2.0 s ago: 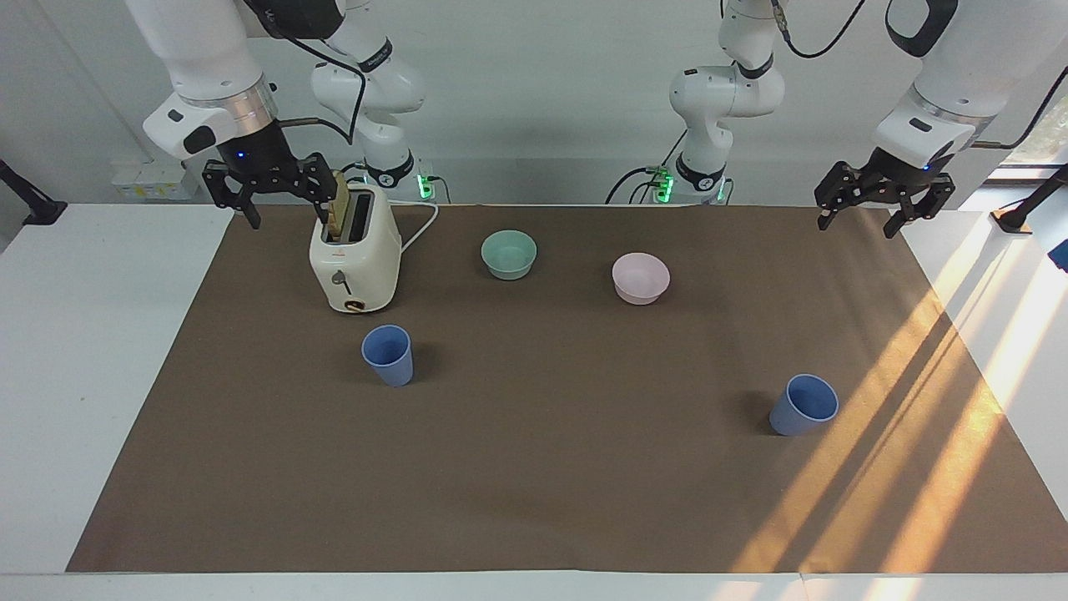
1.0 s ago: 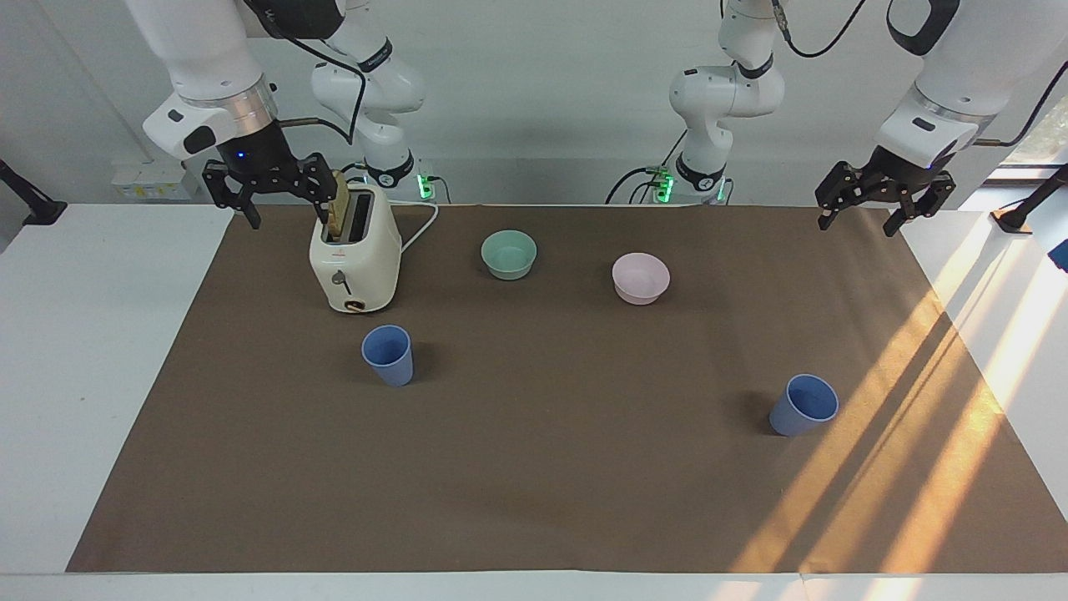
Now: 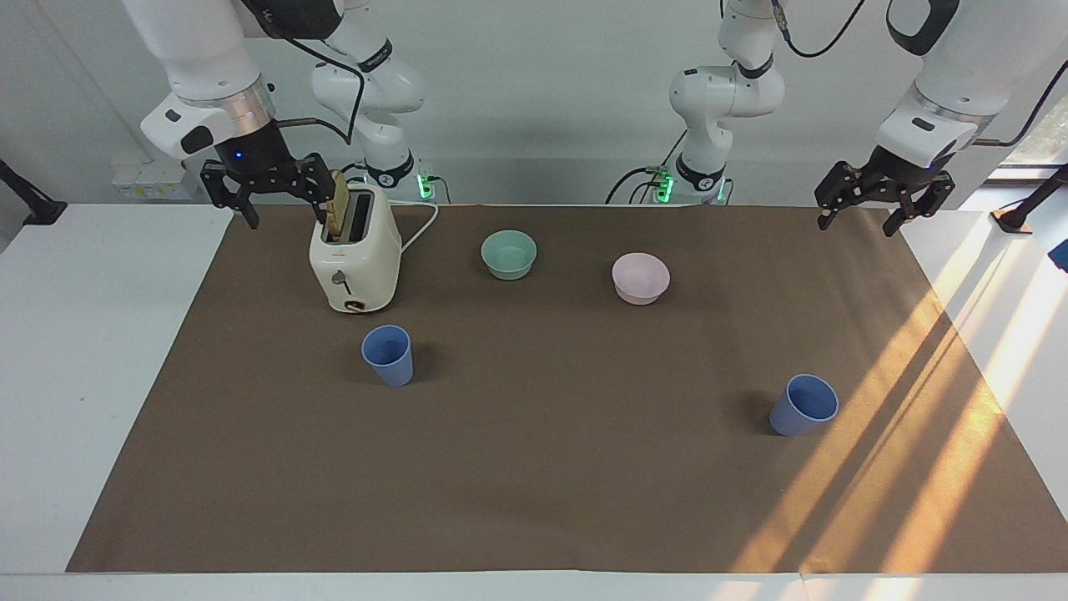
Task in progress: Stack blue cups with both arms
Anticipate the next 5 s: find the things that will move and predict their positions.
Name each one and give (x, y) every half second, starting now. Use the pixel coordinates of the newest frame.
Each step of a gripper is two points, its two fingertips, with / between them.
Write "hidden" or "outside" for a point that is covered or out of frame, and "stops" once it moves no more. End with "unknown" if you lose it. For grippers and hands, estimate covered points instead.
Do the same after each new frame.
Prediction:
robot's left gripper: (825, 226)/(886, 230) (825, 226)/(885, 231) (824, 226)/(885, 231) (824, 226)/(885, 231) (824, 226)/(885, 231) (824, 226)/(885, 231) (824, 226)/(885, 231) (824, 226)/(885, 230) (826, 226)/(886, 231) (830, 231)/(892, 236) (830, 289)/(892, 294)

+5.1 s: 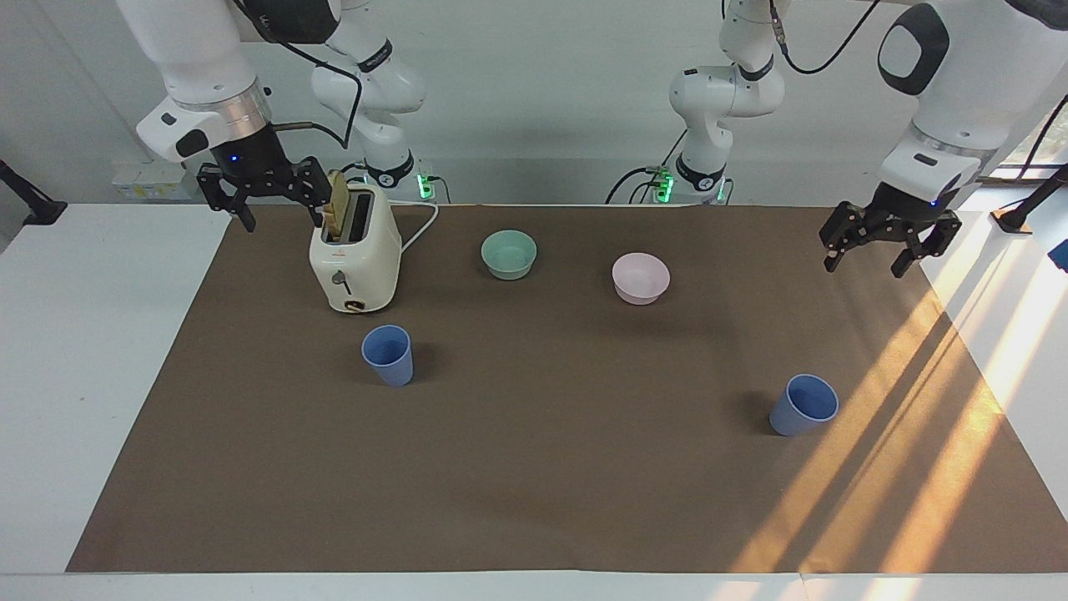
blue cup: (804, 404) (804, 404) (804, 404) (804, 404) (799, 403) (753, 396) (636, 374) (576, 351) stops
robot's left gripper: (825, 317)/(886, 321) (825, 388)/(881, 391) (822, 401)/(876, 404) (806, 408)/(847, 411) (823, 411)/(825, 411) (744, 404)/(747, 404) (626, 374)/(629, 375) (585, 357)/(599, 359) (635, 332)/(685, 337) (785, 284)/(843, 291) (825, 260)/(886, 266)
robot's right gripper: (255, 227)/(317, 223) (254, 227)/(317, 223) (255, 227)/(317, 223) (256, 227)/(318, 224) (256, 227)/(318, 223) (256, 227)/(318, 223) (256, 227)/(318, 223) (256, 227)/(318, 223) (256, 227)/(318, 223) (262, 257)/(321, 254) (305, 333)/(358, 328)

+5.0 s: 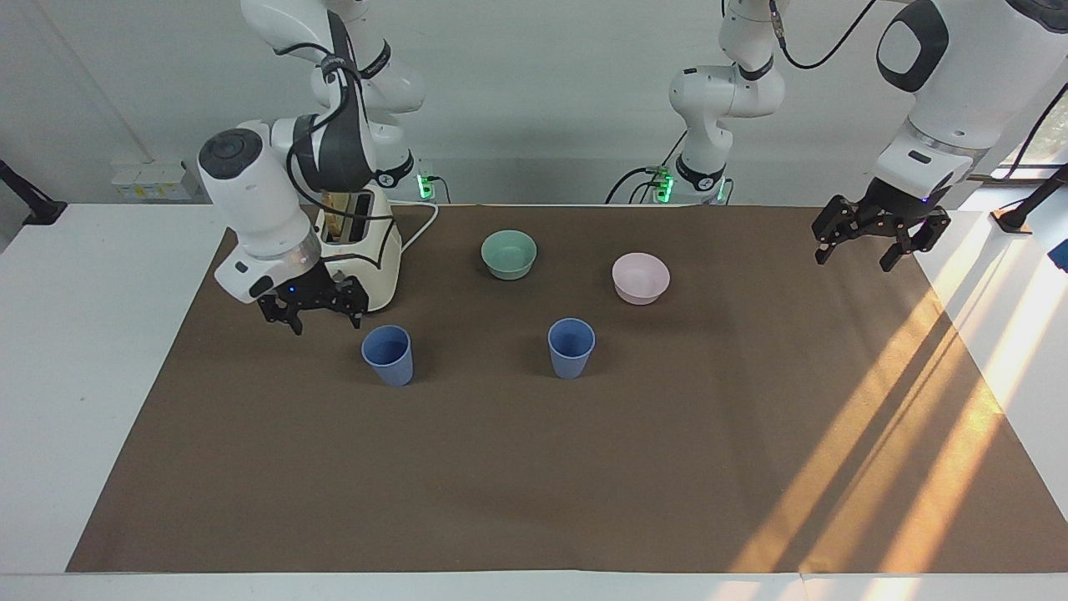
blue cup: (387, 354) (387, 354) (387, 354) (390, 359) (429, 340) (487, 324) (540, 316) (572, 315) (572, 327) (569, 340) (571, 339)
robot's right gripper: (303, 332)/(356, 326) (340, 362)/(390, 356) (358, 364)/(381, 361) (368, 363)/(371, 363) (396, 333)/(399, 333) (470, 319)/(473, 319) (533, 308)/(536, 309) (545, 314)/(548, 314) (545, 319)/(548, 319) (533, 318)/(562, 323) (445, 308)/(501, 313)

